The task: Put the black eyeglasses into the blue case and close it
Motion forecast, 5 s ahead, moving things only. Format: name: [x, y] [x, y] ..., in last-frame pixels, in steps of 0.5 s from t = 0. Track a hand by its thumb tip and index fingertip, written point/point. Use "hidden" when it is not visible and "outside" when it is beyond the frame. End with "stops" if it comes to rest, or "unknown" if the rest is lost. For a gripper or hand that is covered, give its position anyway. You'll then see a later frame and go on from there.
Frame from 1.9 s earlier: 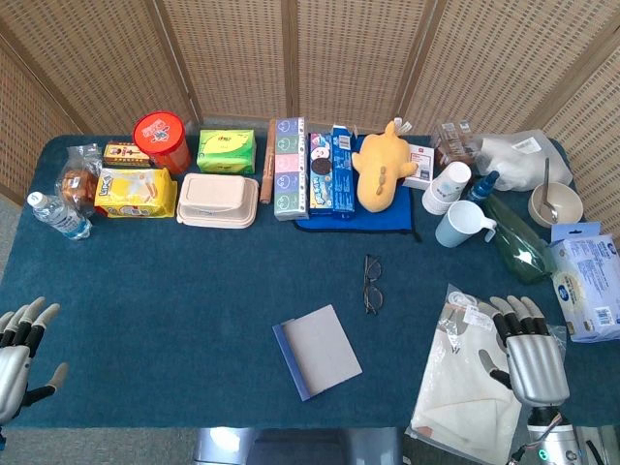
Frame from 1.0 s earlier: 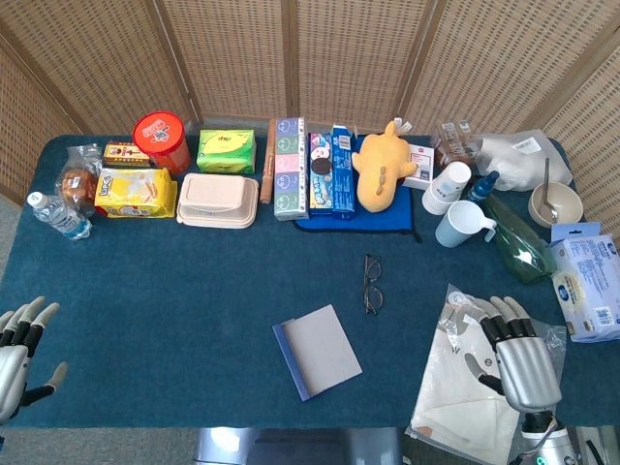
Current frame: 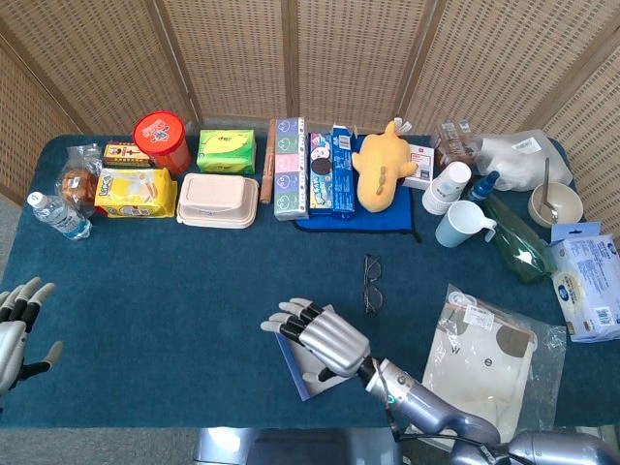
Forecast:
black eyeglasses: [373, 284] [373, 284] [373, 284] [373, 284] [373, 284] [375, 283] hidden hidden hidden hidden [386, 280]
blue glasses case with grey lining: [318, 353] [318, 353] [318, 353] [318, 353] [323, 350] [340, 340] [353, 340] [356, 338] [356, 338] [357, 337] [363, 335]
left robot hand: [59, 343]/[52, 285] [49, 333]/[39, 274] [44, 333]/[34, 274] [46, 336]/[36, 276] [49, 337]/[40, 278] [51, 336]/[43, 277] [52, 336]/[43, 277] [53, 337]/[43, 278] [52, 339]/[43, 281] [50, 339]/[41, 281] [54, 338]/[46, 279]
right robot hand: [304, 377]/[263, 325] [267, 369]/[221, 313] [264, 363]/[217, 309] [268, 354]/[222, 302] [278, 341]/[232, 289] [305, 314]/[264, 261] [344, 291]/[316, 233] [369, 286]/[343, 230] [359, 285]/[330, 230] [362, 286]/[332, 233] [379, 283]/[360, 243]

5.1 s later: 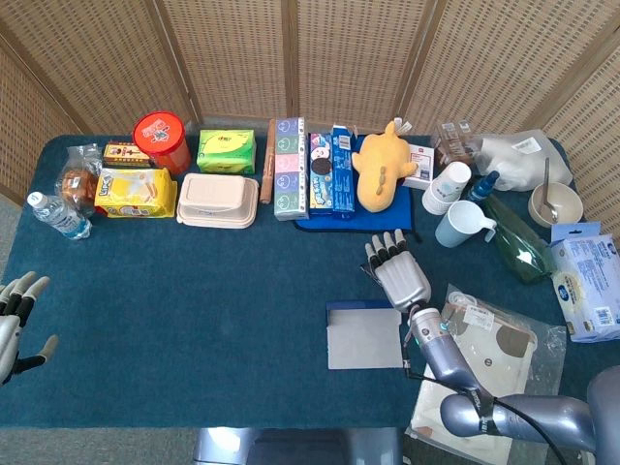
black eyeglasses: [386, 280] [386, 280] hidden hidden hidden hidden [397, 272] stops
left robot hand: [55, 337]/[47, 279] [60, 332]/[54, 273] [58, 326]/[53, 266] [58, 328]/[52, 269] [60, 329]/[55, 269] [59, 329]/[52, 270] [53, 331]/[47, 272] [57, 330]/[51, 271] [53, 329]/[47, 269] stops
right robot hand: [383, 282]/[367, 245] [382, 276]/[358, 231] [371, 275]/[339, 231] [380, 270]/[349, 230] [393, 262]/[363, 219] [389, 271]/[358, 229] [399, 276]/[372, 235] [409, 271]/[384, 226] [405, 276]/[382, 233] [401, 277]/[384, 242] [401, 277]/[388, 243]

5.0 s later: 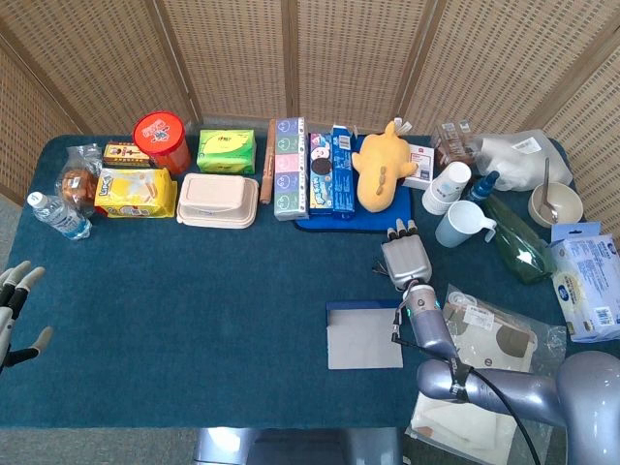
black eyeglasses: [400, 272] [400, 272] [403, 272] [405, 271] [404, 270] [402, 262] [400, 261] [395, 269] [387, 298] [378, 326] [368, 336]
left robot hand: [50, 328]/[43, 268] [50, 328]/[43, 269] [48, 329]/[42, 270] [46, 330]/[39, 271] [39, 333]/[30, 274] [40, 332]/[32, 273] [41, 332]/[33, 272] [44, 330]/[36, 271] stops
right robot hand: [401, 277]/[388, 243] [404, 274]/[393, 243] [407, 273]/[397, 243] [410, 270]/[401, 243] [407, 268]/[398, 244] [406, 265]/[398, 245] [405, 264]/[398, 245] [401, 274]/[392, 252] [394, 303]/[383, 277] [385, 331]/[374, 304] [375, 341]/[363, 314]

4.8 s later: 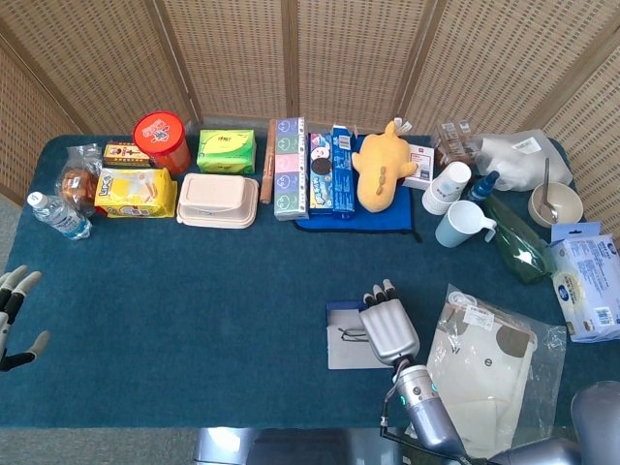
black eyeglasses: [372, 335] [362, 337] [356, 339] [355, 343] [356, 349] [357, 350] [357, 350] [358, 349] [359, 340] [363, 328] [365, 325]
left robot hand: [46, 332]/[40, 273] [43, 335]/[35, 276] [42, 336]/[34, 277] [44, 336]/[36, 278] [41, 337]/[34, 278] [39, 336]/[31, 277] [36, 337]/[27, 277] [29, 339]/[18, 279] [23, 343]/[10, 282] stops
right robot hand: [379, 340]/[367, 313] [369, 342]/[356, 315] [362, 345]/[345, 314] [360, 348]/[335, 308] [358, 350]/[329, 300] [359, 352]/[331, 300] [353, 357]/[330, 306] [337, 363]/[320, 310] [337, 352]/[314, 298] [352, 335]/[321, 280] [359, 331]/[327, 278]

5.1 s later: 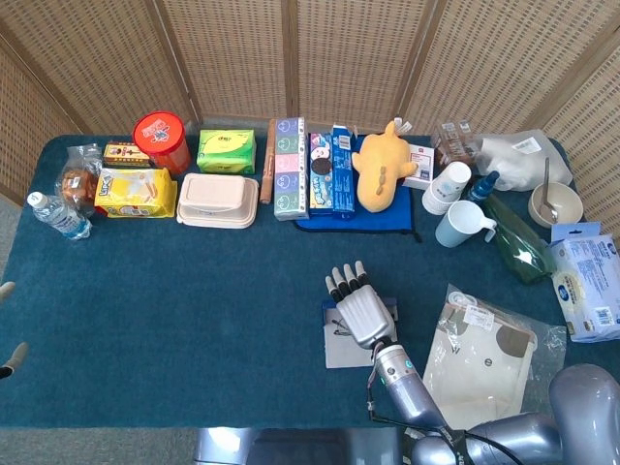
black eyeglasses: [365, 325] [365, 325] [364, 318] [363, 313] [363, 313] [363, 315] [368, 335] [368, 338] [362, 349] [354, 363] [349, 372]
blue glasses case with grey lining: [361, 333] [361, 333] [361, 333] [361, 333] [361, 333] [362, 334] [369, 357] [369, 358] [362, 369] [354, 383] [349, 392]
left robot hand: [25, 344]/[14, 284] [22, 346]/[11, 286] [20, 346]/[8, 286] [27, 346]/[15, 286] [48, 344]/[38, 285] [52, 344]/[45, 285] [53, 344]/[46, 285] [59, 343]/[53, 284] [62, 344]/[56, 284] [60, 345]/[54, 286] [53, 349]/[45, 289]
right robot hand: [360, 330]/[327, 278] [361, 329]/[328, 280] [361, 324]/[328, 276] [360, 327]/[330, 273] [361, 340]/[338, 279] [364, 352]/[348, 295] [366, 375]/[352, 318] [380, 365]/[370, 307] [380, 383]/[370, 325] [377, 401]/[366, 342] [372, 412]/[358, 352]

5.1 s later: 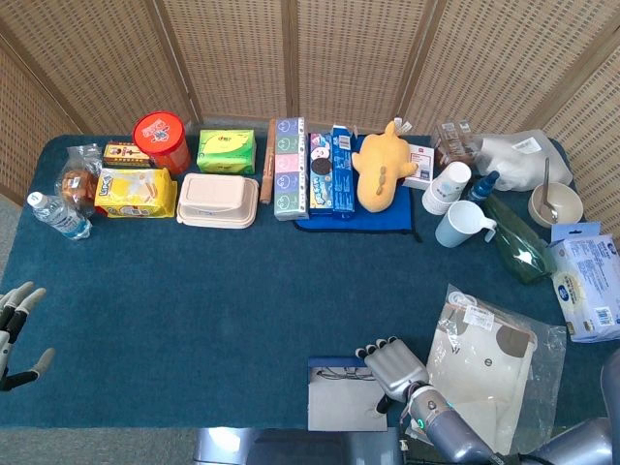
black eyeglasses: [348, 374] [344, 382] [344, 382] [344, 382] [344, 382] [344, 382] [344, 382] [344, 382] [339, 375] [333, 365] [333, 365]
blue glasses case with grey lining: [348, 393] [343, 402] [343, 402] [343, 402] [343, 402] [343, 402] [343, 402] [343, 402] [336, 394] [331, 381] [331, 379]
left robot hand: [51, 350]/[44, 290] [43, 357]/[34, 296] [44, 354]/[35, 294] [36, 350]/[24, 289] [22, 352]/[7, 290] [14, 357]/[0, 296] [6, 364]/[0, 304] outside outside outside outside
right robot hand: [371, 414]/[356, 354] [369, 422]/[353, 362] [361, 415]/[339, 344] [375, 416]/[344, 347] [393, 430]/[358, 370] [395, 445]/[361, 388] [380, 453]/[355, 399] [369, 450]/[343, 400] [359, 438]/[328, 392] [357, 417]/[332, 371] [359, 412]/[338, 371]

